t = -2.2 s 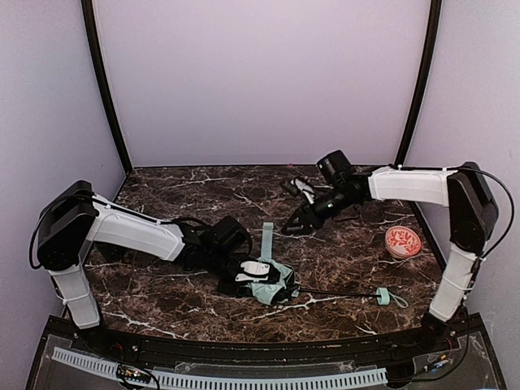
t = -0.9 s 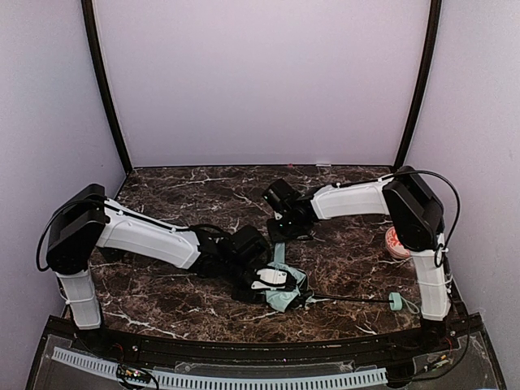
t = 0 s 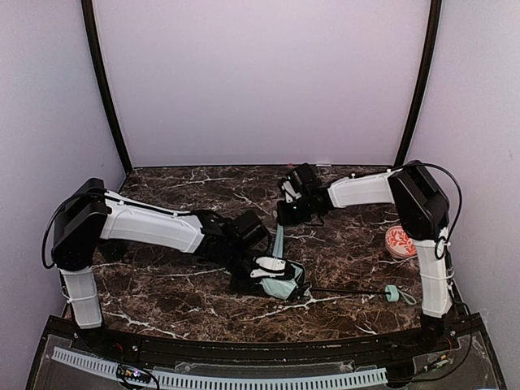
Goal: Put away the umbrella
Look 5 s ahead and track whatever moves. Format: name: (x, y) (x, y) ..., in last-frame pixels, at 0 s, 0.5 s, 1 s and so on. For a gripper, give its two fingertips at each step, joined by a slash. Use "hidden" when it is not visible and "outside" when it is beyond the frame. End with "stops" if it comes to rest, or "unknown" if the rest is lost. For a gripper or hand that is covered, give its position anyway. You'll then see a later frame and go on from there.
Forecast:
mint green folding umbrella: (303, 284) (307, 279) (306, 272) (308, 269) (306, 297) (300, 316) (299, 311) (298, 310) (289, 305) (286, 303) (286, 301)
robot's left gripper: (264, 283)/(261, 299) (269, 284)/(267, 296) (270, 277)/(268, 290) (272, 276)/(270, 289) (264, 319)/(261, 324) (259, 321)/(258, 324) (259, 310)/(260, 317) (259, 311)/(260, 317) (234, 263)/(239, 292) (239, 278)/(235, 314) (250, 288)/(247, 314)
robot's right gripper: (280, 217)/(281, 217) (278, 212)/(279, 212) (281, 209)/(282, 209) (282, 207)/(282, 207) (313, 174)/(323, 178) (289, 224)/(297, 210) (274, 321)/(272, 294) (272, 320)/(272, 302) (265, 309)/(265, 301) (259, 306)/(259, 301) (261, 303)/(262, 298)

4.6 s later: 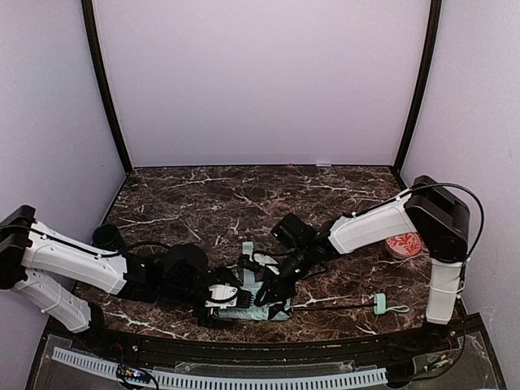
mint green folding umbrella: (285, 302) (287, 301) (289, 295) (291, 290) (291, 286) (289, 286) (290, 288) (289, 290) (288, 288) stops
robot's left gripper: (241, 284)/(236, 321) (249, 292)/(248, 312) (258, 288)/(258, 299) (259, 290)/(258, 298) (255, 293)/(255, 299) (252, 294)/(252, 298) (253, 300)/(253, 304) (252, 300)/(251, 304) (231, 264)/(232, 295) (240, 272)/(236, 308) (248, 267)/(245, 298)
robot's right gripper: (259, 306)/(259, 301) (263, 302)/(265, 294) (293, 266)/(300, 251) (281, 308)/(280, 280) (273, 305)/(270, 278) (267, 293)/(266, 278) (279, 301)/(276, 269) (267, 302)/(264, 287) (269, 302)/(268, 290) (264, 299)/(264, 289) (266, 294)/(266, 287)

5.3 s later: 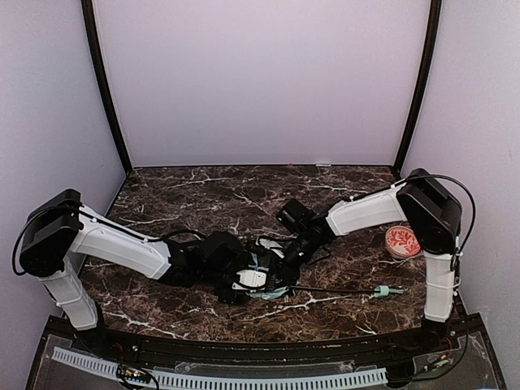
mint green folding umbrella: (289, 284) (288, 282) (288, 280) (291, 278) (294, 272) (293, 267) (291, 267) (297, 257) (308, 196) (310, 171) (310, 167)
robot's left gripper: (254, 266)/(249, 298) (259, 261)/(256, 295) (257, 267)/(251, 295) (257, 276)/(256, 280) (257, 270)/(257, 276) (256, 267)/(256, 273) (256, 267)/(256, 274) (236, 244)/(242, 278) (230, 203)/(243, 228) (263, 202)/(274, 231) (285, 216)/(287, 223)
robot's right gripper: (264, 289)/(265, 283) (262, 285)/(264, 280) (266, 285)/(267, 278) (268, 283)/(268, 275) (280, 250)/(283, 233) (276, 264)/(281, 247) (269, 279)/(271, 269) (273, 272)/(274, 268) (288, 195)/(290, 190) (291, 176)/(293, 171) (288, 170)/(290, 165)

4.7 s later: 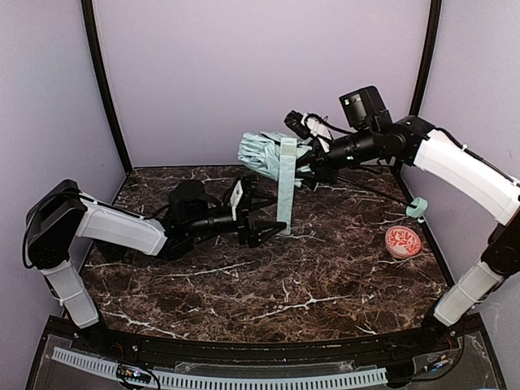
mint green folding umbrella: (310, 168) (310, 167) (321, 165) (317, 190) (303, 226) (293, 252) (293, 269) (295, 270) (299, 274) (300, 281) (301, 287)
robot's left gripper: (277, 200)/(285, 225) (286, 220)/(286, 220) (266, 220)/(266, 220) (270, 184)/(270, 184) (268, 198)/(268, 198) (261, 240)/(261, 240) (263, 265)/(262, 265) (269, 272)/(269, 273) (275, 284)/(275, 284) (273, 306)/(273, 306) (273, 307)/(273, 307)
robot's right gripper: (288, 172)/(290, 167) (287, 171)/(289, 166) (303, 169)/(305, 164) (303, 203)/(301, 196) (282, 259)/(280, 253) (276, 266)/(276, 263) (275, 278)/(276, 276) (278, 279)/(281, 277) (285, 279)/(289, 272) (291, 257)/(296, 247) (280, 288)/(288, 269)

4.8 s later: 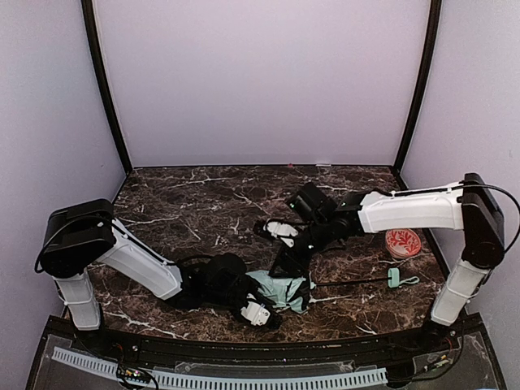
mint green folding umbrella: (301, 287) (301, 288) (301, 290) (305, 268) (293, 219) (288, 205) (290, 223) (294, 253) stops
robot's left gripper: (273, 307)/(273, 307) (273, 307)/(273, 307) (272, 301)/(270, 306) (241, 258)/(246, 283) (235, 223)/(248, 239) (267, 231)/(268, 235) (253, 244)/(253, 244) (254, 262)/(254, 262) (254, 263)/(254, 263) (254, 265)/(254, 265) (256, 268)/(256, 268)
robot's right gripper: (272, 273)/(280, 256) (279, 289)/(287, 270) (277, 288)/(279, 282) (284, 270)/(287, 264) (274, 207)/(278, 200) (272, 193)/(276, 186) (274, 227)/(277, 222) (275, 246)/(286, 236) (274, 251)/(289, 233) (276, 255)/(292, 230) (282, 268)/(295, 247)

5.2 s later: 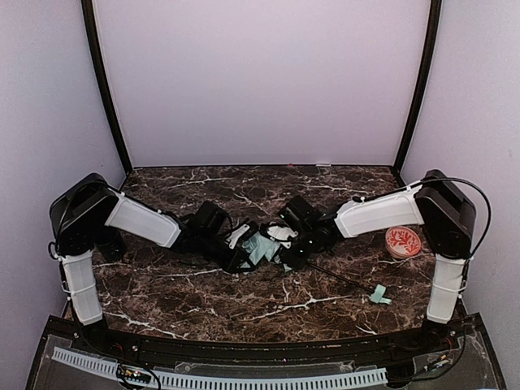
mint green folding umbrella: (292, 255) (294, 237) (292, 200) (289, 216) (284, 236) (279, 256) (275, 275) (276, 277) (282, 281) (283, 284) (278, 284)
robot's left gripper: (253, 270)/(253, 270) (259, 255)/(259, 255) (256, 224)/(256, 224) (259, 207)/(259, 208) (259, 229)/(259, 229) (259, 262)/(259, 263) (256, 275)/(255, 278) (270, 258)/(271, 272) (222, 228)/(235, 246) (222, 259)/(226, 280) (237, 281)/(236, 308)
robot's right gripper: (284, 260)/(289, 252) (286, 240)/(291, 237) (289, 202)/(289, 201) (290, 236)/(286, 228) (276, 266)/(273, 255) (275, 270)/(271, 261) (269, 279)/(265, 271) (272, 280)/(269, 272) (269, 280)/(266, 271) (277, 301)/(275, 294) (268, 298)/(267, 290)

